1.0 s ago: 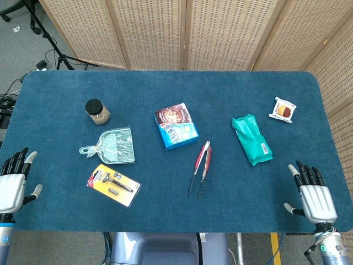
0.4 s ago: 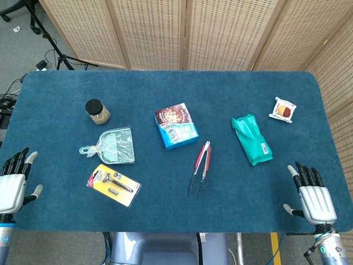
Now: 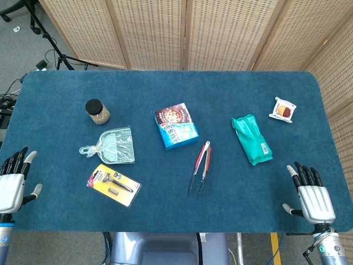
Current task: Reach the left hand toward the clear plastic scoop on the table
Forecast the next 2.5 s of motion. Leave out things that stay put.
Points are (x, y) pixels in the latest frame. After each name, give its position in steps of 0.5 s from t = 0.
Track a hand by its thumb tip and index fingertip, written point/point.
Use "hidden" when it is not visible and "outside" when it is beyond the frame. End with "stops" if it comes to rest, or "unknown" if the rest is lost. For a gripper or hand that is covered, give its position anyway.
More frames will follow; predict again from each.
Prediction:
left robot hand: (40, 185)/(35, 152) (42, 181)/(36, 148) (57, 165)/(60, 138) (73, 162)/(83, 141) (78, 162)/(89, 143) (78, 164)/(89, 145)

